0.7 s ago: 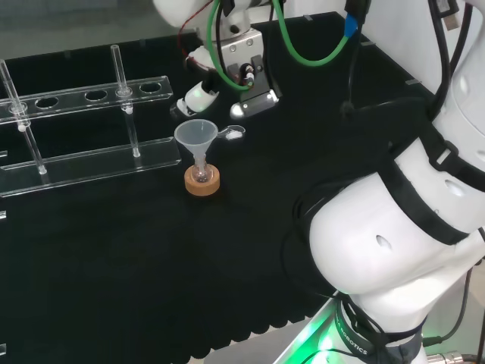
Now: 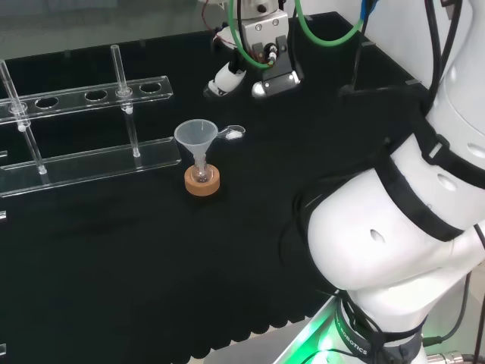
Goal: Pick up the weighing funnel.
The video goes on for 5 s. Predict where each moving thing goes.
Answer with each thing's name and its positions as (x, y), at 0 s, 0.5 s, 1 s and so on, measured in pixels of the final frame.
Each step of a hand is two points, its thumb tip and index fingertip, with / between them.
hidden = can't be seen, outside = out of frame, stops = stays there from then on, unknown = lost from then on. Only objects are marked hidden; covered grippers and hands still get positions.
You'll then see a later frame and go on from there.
white and black robot hand: (208, 93)/(256, 95) (230, 87)/(266, 86) (237, 97)/(268, 92) (235, 118)/(264, 108) (232, 134)/(260, 123) (232, 139)/(257, 128) (233, 141)/(256, 130) (234, 143)/(256, 132) stops

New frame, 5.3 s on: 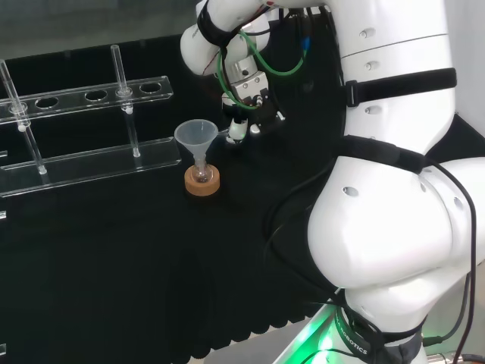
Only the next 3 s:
glass weighing funnel with white powder: (229, 133) (228, 134) (227, 134) (227, 136) (227, 136) (230, 126) (234, 112)
white and black robot hand: (233, 144)/(252, 134) (232, 144)/(249, 135) (231, 145)/(247, 135) (232, 146)/(247, 136) (233, 147)/(247, 136) (236, 136)/(249, 127) (241, 121)/(254, 112)

